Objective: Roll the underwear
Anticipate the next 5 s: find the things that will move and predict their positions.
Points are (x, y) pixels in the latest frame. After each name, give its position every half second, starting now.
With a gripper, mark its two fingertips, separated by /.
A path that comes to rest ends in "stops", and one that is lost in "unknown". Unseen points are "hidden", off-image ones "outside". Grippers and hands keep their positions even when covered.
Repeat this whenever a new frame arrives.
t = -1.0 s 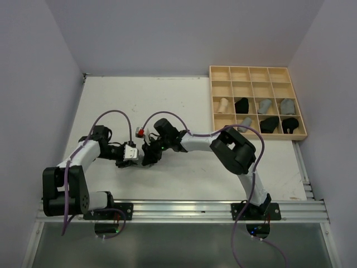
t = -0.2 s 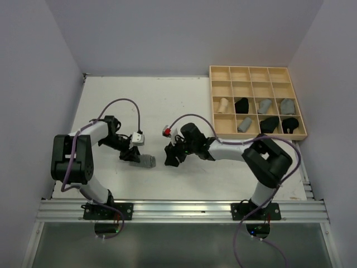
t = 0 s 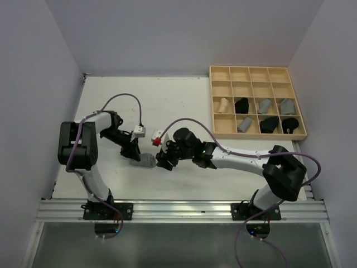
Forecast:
gray striped underwear: (143, 160) (143, 162) (143, 164) (143, 165) (141, 167) (140, 168) (154, 162) (174, 143) (205, 122) (224, 121) (224, 126)
robot's left gripper: (141, 156)/(140, 159) (143, 158)/(143, 160) (144, 160)/(144, 162) (145, 162)/(145, 163) (136, 137)/(136, 142) (115, 99)/(123, 116) (113, 91)/(124, 106) (115, 93)/(127, 109) (118, 95)/(128, 110) stops
robot's right gripper: (157, 164)/(161, 154) (148, 172)/(149, 156) (147, 172)/(147, 156) (145, 172)/(145, 160) (143, 174)/(143, 164) (141, 176)/(142, 167) (153, 168)/(157, 162) (171, 151)/(177, 149) (201, 123)/(208, 124) (224, 115)/(232, 117) (225, 125)/(233, 126)

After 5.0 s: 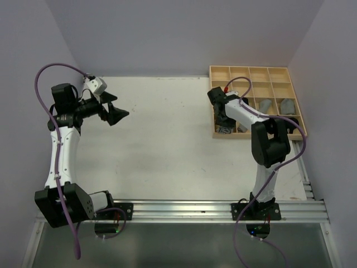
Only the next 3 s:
robot's left gripper: (117, 98)/(128, 112) (117, 98)/(129, 112) (118, 100)/(129, 113) (119, 103)/(129, 116) (119, 103)/(129, 116) (119, 103)/(129, 115) (120, 122)/(130, 130)
robot's right gripper: (225, 125)/(233, 126) (221, 126)/(228, 128) (222, 126)/(229, 128) (221, 126)/(229, 129) (221, 123)/(233, 127) (218, 111)/(234, 117) (189, 127)/(207, 126)

